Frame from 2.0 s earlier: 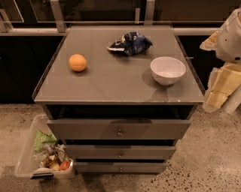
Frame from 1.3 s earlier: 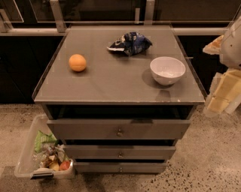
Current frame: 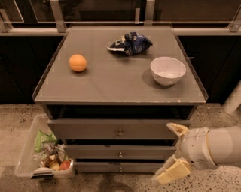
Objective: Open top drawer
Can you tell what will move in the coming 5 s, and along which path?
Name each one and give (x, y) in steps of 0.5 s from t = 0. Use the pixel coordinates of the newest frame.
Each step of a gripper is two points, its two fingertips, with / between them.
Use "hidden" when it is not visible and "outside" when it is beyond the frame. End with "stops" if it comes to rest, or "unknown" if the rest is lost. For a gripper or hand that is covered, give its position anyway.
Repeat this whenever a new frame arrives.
robot gripper: (168, 125)/(155, 181) (154, 126)/(140, 175) (150, 127)/(135, 173) (156, 119)/(140, 163) (159, 111)/(142, 153) (162, 113)/(145, 151) (165, 116)/(147, 151) (163, 109)/(145, 144) (163, 109)/(145, 143) (165, 112)/(145, 146) (165, 112)/(146, 147)

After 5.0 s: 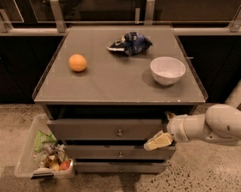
grey top drawer: (119, 124) (119, 126) (119, 127) (119, 128) (119, 129) (119, 131) stops
robot gripper: (165, 112)/(146, 147) (166, 115)/(147, 151) (166, 118)/(148, 154) (167, 120)/(150, 157) (167, 123)/(150, 163) (167, 128)/(153, 169) (166, 135)/(157, 179) (162, 120)/(150, 160) (161, 118)/(147, 156) (161, 123)/(146, 161) (162, 126)/(146, 164)

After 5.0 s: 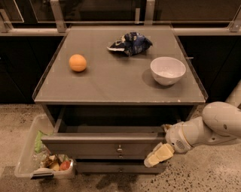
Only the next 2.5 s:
grey top drawer: (119, 132) (118, 134) (118, 136) (119, 141) (119, 144) (119, 144)
robot gripper: (162, 126)/(146, 164) (164, 128)/(148, 166) (166, 133)/(150, 176) (164, 140)/(151, 179) (165, 147)/(154, 187) (170, 135)/(158, 183)

